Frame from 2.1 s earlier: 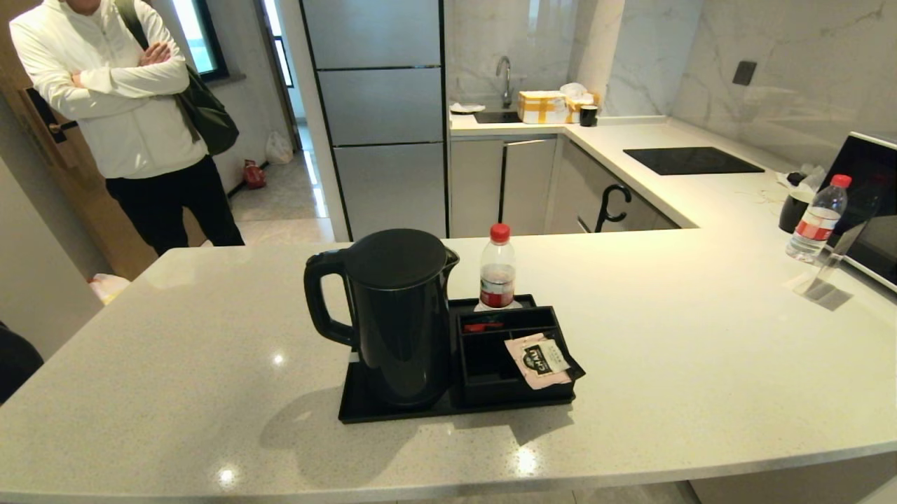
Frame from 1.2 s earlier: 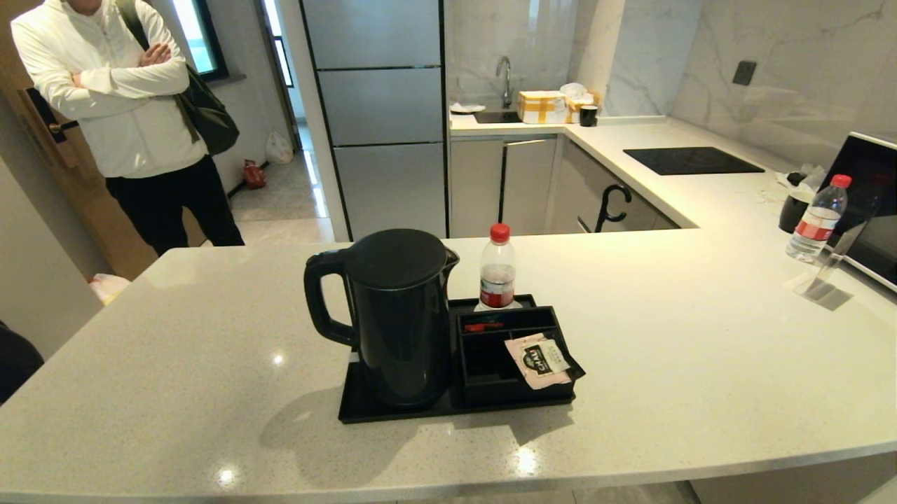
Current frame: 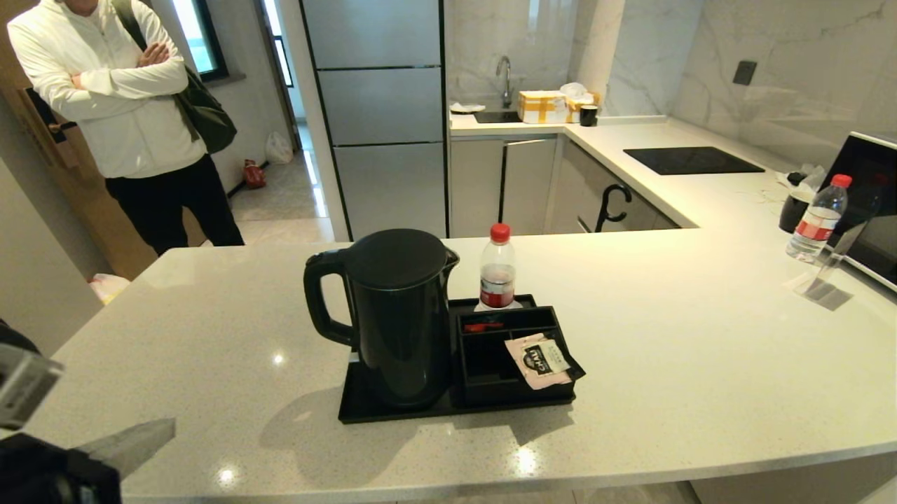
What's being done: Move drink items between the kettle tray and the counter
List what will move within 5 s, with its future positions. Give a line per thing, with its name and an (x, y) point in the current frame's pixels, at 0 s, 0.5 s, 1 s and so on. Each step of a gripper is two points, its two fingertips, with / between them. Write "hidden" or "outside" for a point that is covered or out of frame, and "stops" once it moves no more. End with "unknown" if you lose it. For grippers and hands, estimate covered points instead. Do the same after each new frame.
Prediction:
robot's left gripper: (166, 424)/(169, 425) (249, 354)/(252, 354) (267, 346)/(296, 351) (266, 337)/(321, 343) (265, 325)/(329, 332) (272, 299)/(339, 303) (283, 291)/(349, 294) (282, 293)/(347, 296) (276, 288)/(341, 291) (282, 282)/(346, 285) (284, 281)/(347, 285)

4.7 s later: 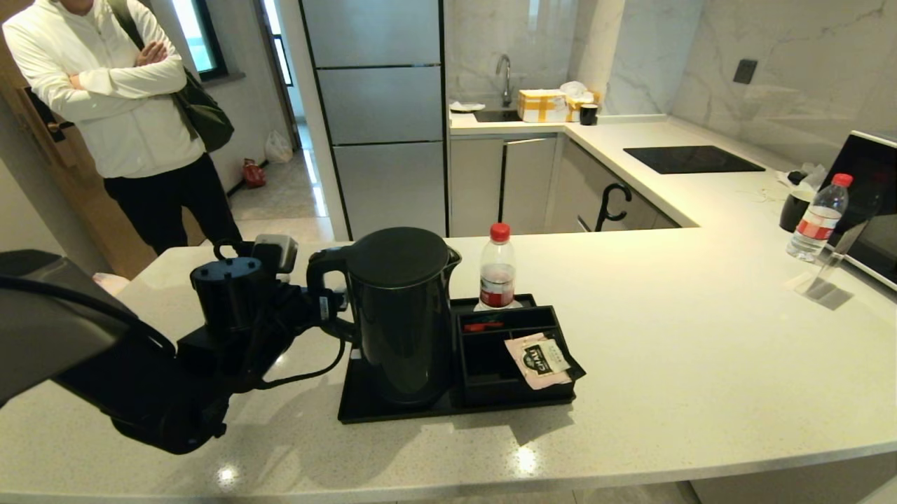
black electric kettle: (391, 314) (391, 314) (391, 314) (390, 314) (381, 312) (394, 307) (384, 298) (300, 282) (252, 296) (246, 317) (243, 321)
robot's left gripper: (283, 281)/(347, 284) (285, 279)/(348, 282) (284, 279)/(347, 282) (298, 279)/(334, 281) (310, 280)/(324, 281) (326, 261)/(341, 262) (313, 247)/(328, 248) (222, 237)/(239, 236) (172, 273)/(190, 270) (173, 291)/(192, 289) (174, 306)/(191, 303)

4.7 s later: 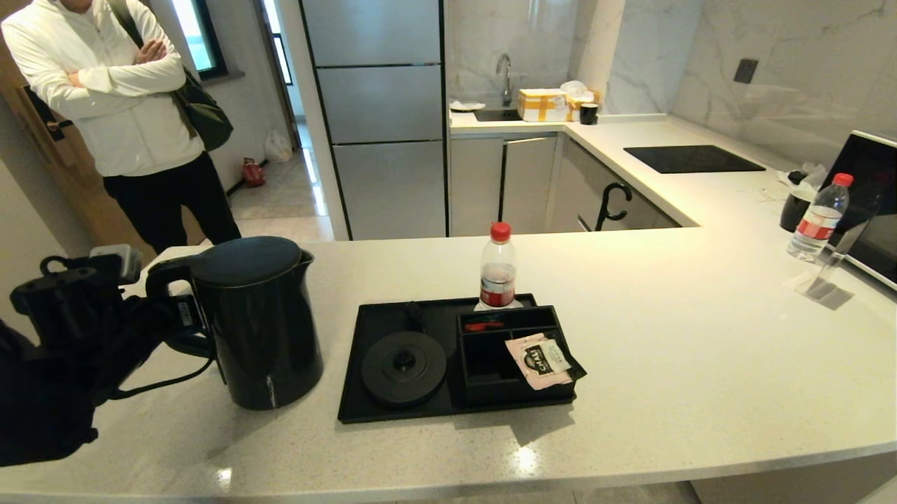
robot's left gripper: (171, 297)/(189, 295) (175, 310)/(192, 308) (175, 312)/(192, 310) (174, 313)/(191, 311) (174, 313)/(191, 311) (159, 313)/(202, 307) (149, 312)/(211, 304) (145, 315)/(215, 307) (137, 319)/(213, 311) (133, 322)/(211, 314) (126, 328)/(207, 319)

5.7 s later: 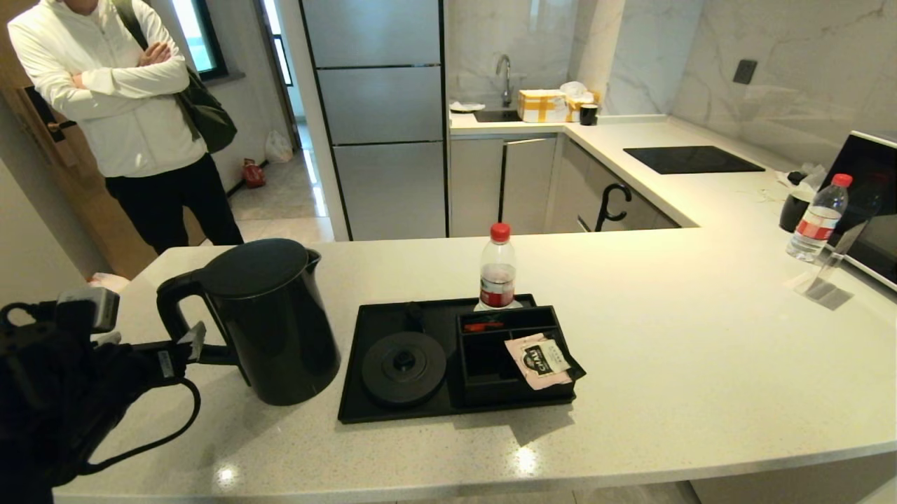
robot's left gripper: (114, 339)/(199, 329) (101, 351)/(191, 341) (87, 366)/(182, 355) (55, 361)/(160, 349) (0, 394)/(121, 380) outside/(21, 416) outside outside outside outside outside

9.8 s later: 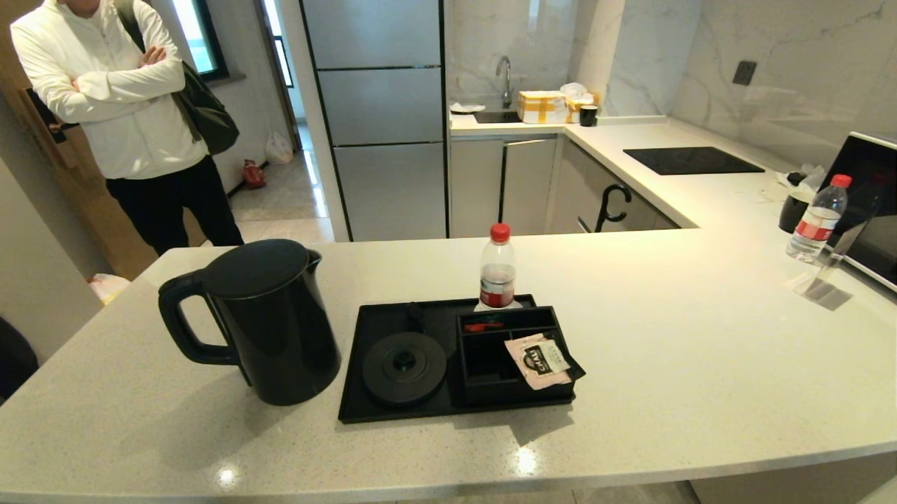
robot's right gripper: outside outside outside outside (799, 412)/(801, 412) (694, 371)/(695, 371) (645, 354)/(646, 354) (637, 355)/(638, 354) (633, 350)/(634, 349) (596, 330)/(620, 323) (540, 301)/(580, 289)

